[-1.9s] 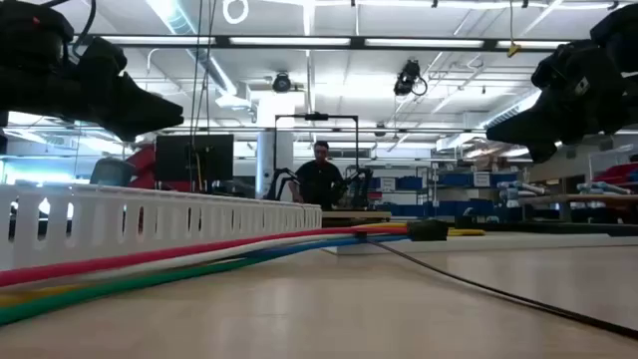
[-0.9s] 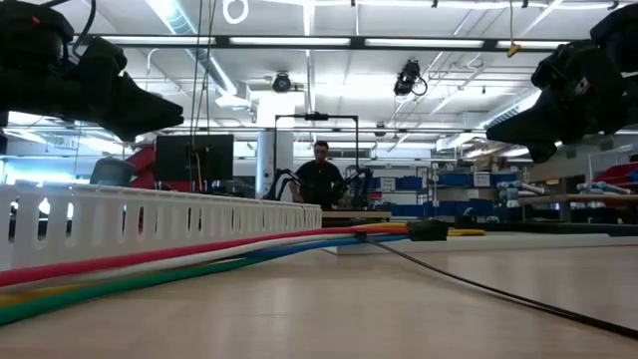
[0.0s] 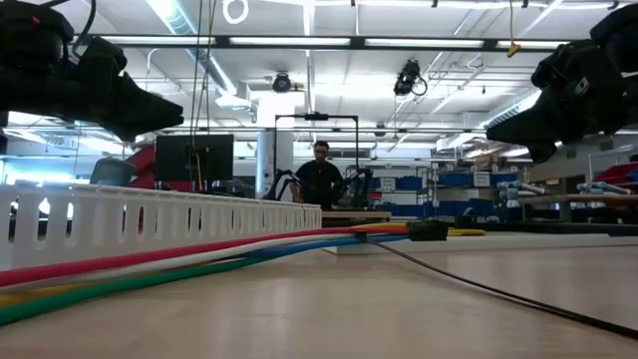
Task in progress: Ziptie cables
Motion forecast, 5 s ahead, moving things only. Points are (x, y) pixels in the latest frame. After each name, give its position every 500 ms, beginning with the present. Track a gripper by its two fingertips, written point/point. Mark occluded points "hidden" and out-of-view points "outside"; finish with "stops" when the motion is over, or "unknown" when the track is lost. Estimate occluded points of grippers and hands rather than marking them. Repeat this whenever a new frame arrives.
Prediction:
robot's left gripper: (184, 119)/(183, 110) (184, 119)/(183, 110) (184, 119)/(183, 110) (184, 118)/(183, 109) (184, 104)/(185, 93) (185, 107)/(187, 96) (204, 148)/(208, 142) (229, 156)/(235, 153) (243, 173)/(251, 172) (251, 167)/(259, 164) (232, 167)/(245, 161)

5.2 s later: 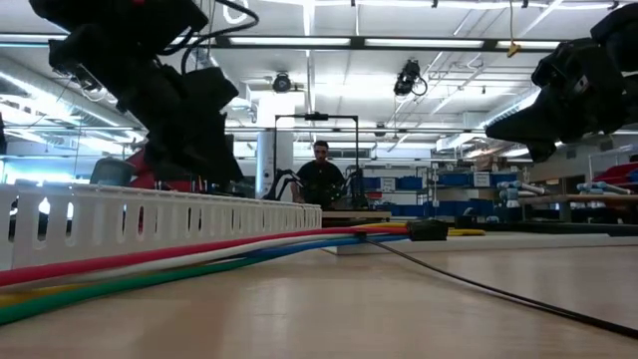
white slotted cable duct: (164, 220) (167, 220) (202, 216) (241, 210) (268, 215) (275, 218) stops
robot's left gripper: (229, 185)/(242, 180) (227, 217)/(238, 217) (249, 203)/(249, 203) (279, 193)/(279, 193) (302, 208)/(303, 209) (322, 174)/(325, 173) (277, 117)/(279, 116) (255, 137)/(259, 134) (256, 148)/(260, 139) (249, 160)/(251, 149) (249, 159)/(251, 145)
robot's right gripper: (488, 131)/(488, 131) (487, 130)/(487, 130) (488, 130)/(487, 130) (486, 131)/(486, 131) (483, 127)/(483, 127) (483, 130)/(483, 130) (481, 138)/(481, 138) (467, 113)/(467, 113) (466, 155)/(466, 155) (435, 196)/(434, 201) (380, 240)/(384, 249)

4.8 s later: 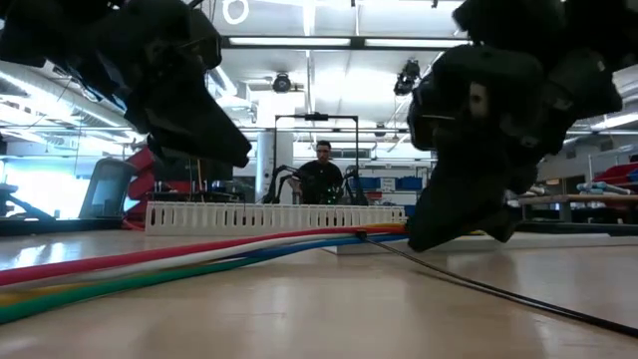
black zip tie: (490, 289) (480, 295) (469, 216) (467, 172) (449, 151) (439, 142) (435, 145) (431, 156) (415, 164) (398, 171) (380, 178)
flat white duct cover: (469, 242) (458, 241) (450, 241) stops
robot's left gripper: (248, 160)/(250, 146) (250, 157)/(252, 143) (249, 158)/(252, 144) (280, 118)/(284, 99) (327, 81)/(330, 54) (337, 87)/(339, 60) (346, 74)/(349, 45) (350, 76)/(353, 61) (353, 63)/(354, 63) (341, 73)/(341, 73) (337, 102)/(337, 102)
robot's right gripper: (410, 235)/(413, 245) (355, 246)/(357, 251) (337, 176)/(337, 176) (347, 104)/(347, 104) (320, 43)/(320, 43) (317, 32)/(317, 32) (319, 36)/(319, 36) (320, 37)/(320, 37) (322, 32)/(322, 32) (335, 17)/(338, 27) (367, 106)/(369, 110)

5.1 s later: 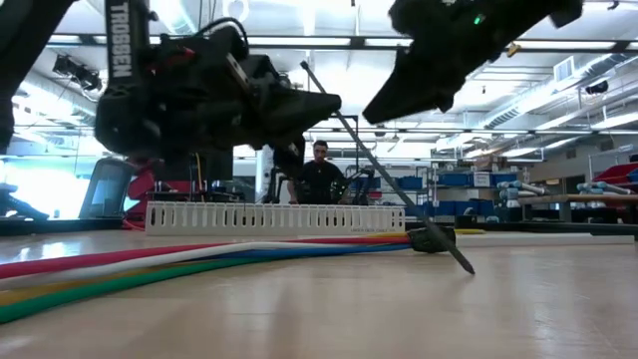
black zip tie: (380, 171) (361, 155) (349, 144) (345, 118) (339, 113) (337, 118) (337, 122) (337, 117) (336, 113) (333, 123) (323, 136)
robot's left gripper: (339, 100)/(339, 100) (337, 91)/(337, 91) (333, 87)/(333, 87) (331, 63)/(331, 63) (330, 66)/(330, 66) (330, 80)/(330, 80) (330, 80)/(330, 80) (331, 73)/(331, 73) (330, 70)/(330, 70) (331, 91)/(331, 91) (316, 97)/(316, 97)
robot's right gripper: (366, 117)/(369, 120) (393, 152)/(397, 154) (403, 139)/(405, 145) (395, 131)/(398, 140) (370, 125)/(373, 135) (358, 141)/(360, 152) (355, 142)/(356, 155) (343, 145)/(345, 157) (345, 163)/(348, 172) (348, 172)/(348, 173) (332, 165)/(332, 165)

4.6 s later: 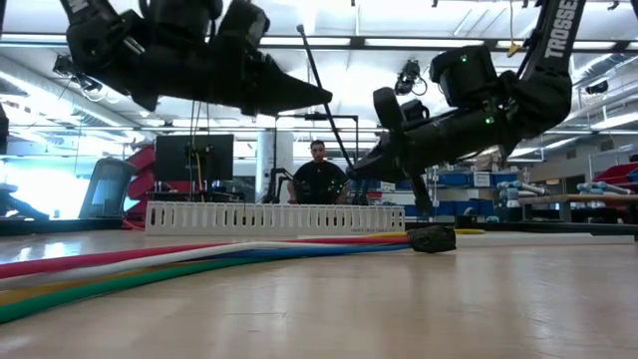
black zip tie: (333, 125) (321, 139) (311, 155) (315, 174) (324, 182) (320, 185) (318, 180) (320, 179) (319, 178) (321, 181) (335, 202)
robot's left gripper: (331, 96)/(331, 96) (311, 102)/(311, 102) (296, 128)/(296, 128) (307, 157)/(307, 157) (315, 169)/(315, 169) (311, 172)/(311, 172) (307, 168)/(307, 168) (308, 165)/(308, 165) (308, 165)/(308, 165) (309, 166)/(309, 166) (324, 206)/(324, 206)
robot's right gripper: (347, 172)/(347, 172) (329, 160)/(329, 160) (331, 162)/(331, 162) (333, 171)/(333, 171) (334, 174)/(334, 174) (334, 171)/(334, 171) (323, 157)/(323, 157) (331, 166)/(331, 166) (326, 166)/(326, 166) (321, 155)/(321, 155) (329, 172)/(329, 172)

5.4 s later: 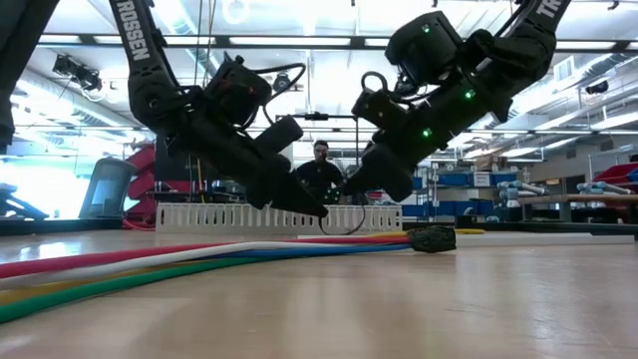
black zip tie: (341, 210) (343, 207) (346, 204) (348, 199) (350, 193) (350, 185) (350, 184) (366, 188) (387, 194) (385, 192) (380, 187)
robot's left gripper: (327, 213)/(327, 213) (325, 213)/(328, 213) (331, 198)/(334, 197) (332, 175)/(332, 175) (345, 142)/(345, 142) (350, 117)/(350, 117) (349, 112)/(350, 110) (330, 102)/(334, 97) (293, 139)/(297, 138) (279, 151)/(284, 147) (282, 147)/(290, 137)
robot's right gripper: (342, 191)/(342, 191) (347, 192)/(351, 187) (353, 172)/(357, 169) (342, 177)/(342, 178) (339, 174)/(340, 175) (335, 168)/(335, 168) (340, 174)/(340, 174) (363, 188)/(363, 188) (366, 182)/(366, 182) (364, 179)/(364, 179) (356, 170)/(356, 170)

